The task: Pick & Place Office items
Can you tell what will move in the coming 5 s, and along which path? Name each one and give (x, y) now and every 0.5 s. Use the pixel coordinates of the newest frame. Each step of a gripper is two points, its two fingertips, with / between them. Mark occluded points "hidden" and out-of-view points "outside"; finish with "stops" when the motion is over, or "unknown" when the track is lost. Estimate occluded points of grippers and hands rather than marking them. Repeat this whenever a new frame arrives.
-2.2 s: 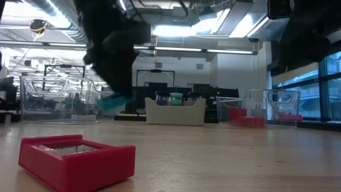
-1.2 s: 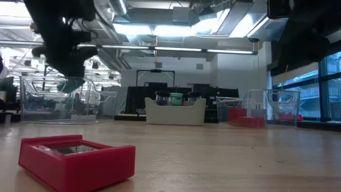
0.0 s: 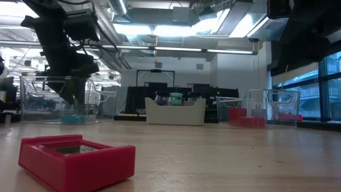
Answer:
red box of pins: (77, 162) (77, 162) (77, 162) (77, 162) (77, 162) (77, 162) (88, 148) (142, 75) (142, 32) (94, 60) (66, 96)
robot's left gripper: (70, 106)/(80, 106) (111, 56)/(113, 53) (138, 6)/outside (127, 20)/outside (118, 133)/(20, 146) (113, 146)/(15, 174) (84, 156)/(26, 169) (156, 80)/(148, 64) (143, 31)/(149, 23) (89, 61)/(97, 61) (58, 99)/(66, 102)

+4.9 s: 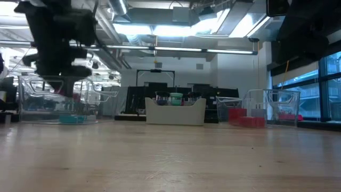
red box of pins: (67, 94) (64, 106) (60, 112) (56, 116) (54, 119) stops
robot's left gripper: (62, 92)/(70, 95) (56, 107)/(64, 111) (56, 106)/(66, 110) (76, 91)/(84, 93) (90, 45)/(97, 41) (83, 21)/(88, 14) (82, 38)/(82, 30) (85, 19)/(79, 8) (89, 29)/(85, 21) (89, 39)/(88, 33) (90, 48)/(91, 43)
robot's right gripper: (278, 43)/(277, 64) (278, 43)/(277, 64) (278, 43)/(277, 64) (278, 43)/(277, 64) (277, 42)/(277, 64) (279, 43)/(275, 63) (264, 32)/(257, 50) (261, 28)/(248, 48) (279, 30)/(263, 49) (286, 31)/(269, 48) (279, 44)/(266, 59)

